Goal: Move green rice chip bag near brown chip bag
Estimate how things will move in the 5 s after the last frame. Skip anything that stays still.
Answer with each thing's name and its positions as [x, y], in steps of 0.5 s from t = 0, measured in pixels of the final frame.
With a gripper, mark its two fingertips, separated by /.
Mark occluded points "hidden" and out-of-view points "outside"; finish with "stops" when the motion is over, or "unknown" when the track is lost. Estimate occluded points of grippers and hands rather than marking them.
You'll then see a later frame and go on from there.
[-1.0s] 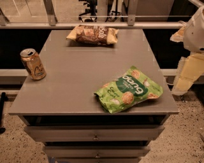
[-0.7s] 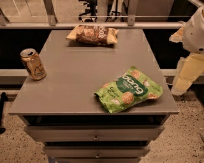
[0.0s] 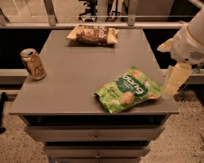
green rice chip bag: [128, 91] [128, 91] [128, 91] [127, 90] [126, 89] [131, 77] [141, 67] [140, 64] [136, 54] [128, 40] [121, 33]
robot gripper: [158, 49]/[165, 97] [148, 59]/[153, 103] [139, 65]/[141, 107] [131, 73]/[129, 102] [127, 75]/[125, 96] [134, 69]/[132, 77] [143, 55]/[141, 60] [142, 53]/[140, 58] [138, 44]/[136, 48] [131, 31]/[129, 35] [124, 25]/[122, 29]

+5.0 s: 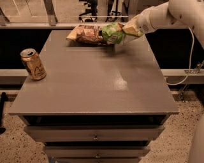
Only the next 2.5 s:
green rice chip bag: [121, 33] [117, 36] [116, 37] [118, 38] stops
robot gripper: [124, 25]/[122, 29] [121, 29]/[119, 32] [120, 32]/[118, 36] [122, 31]/[119, 37] [125, 28]/[120, 39] [137, 17]/[126, 46]

